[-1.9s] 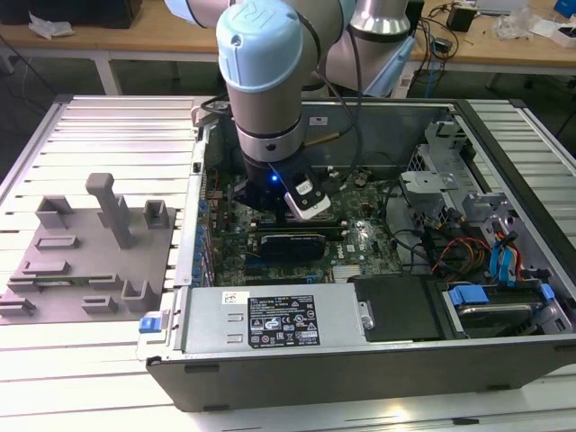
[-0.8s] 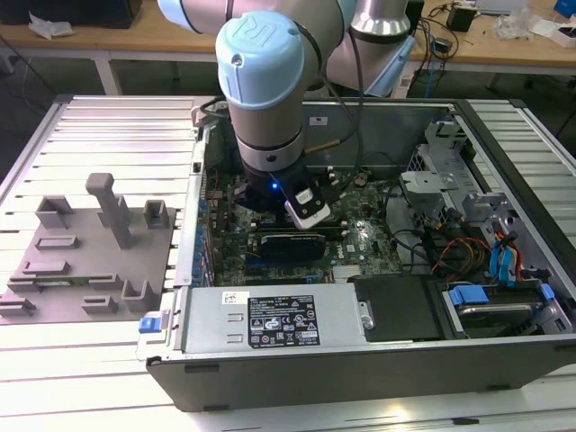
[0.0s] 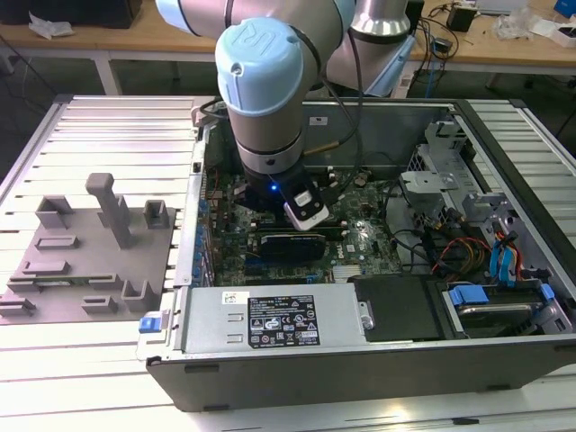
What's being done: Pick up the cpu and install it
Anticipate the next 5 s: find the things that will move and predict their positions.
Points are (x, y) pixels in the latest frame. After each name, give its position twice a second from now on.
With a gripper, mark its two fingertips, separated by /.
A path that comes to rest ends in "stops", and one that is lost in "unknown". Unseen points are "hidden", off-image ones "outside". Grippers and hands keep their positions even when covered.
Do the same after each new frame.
gripper: (280, 217)/(280, 217) (278, 218)/(277, 218) (277, 219)/(277, 219) (277, 219)/(277, 219) (278, 213)/(277, 213) (281, 213)/(281, 213) (291, 212)/(291, 212) (298, 208)/(298, 208) (301, 201)/(300, 201) (306, 197)/(306, 197) (308, 193)/(308, 193)

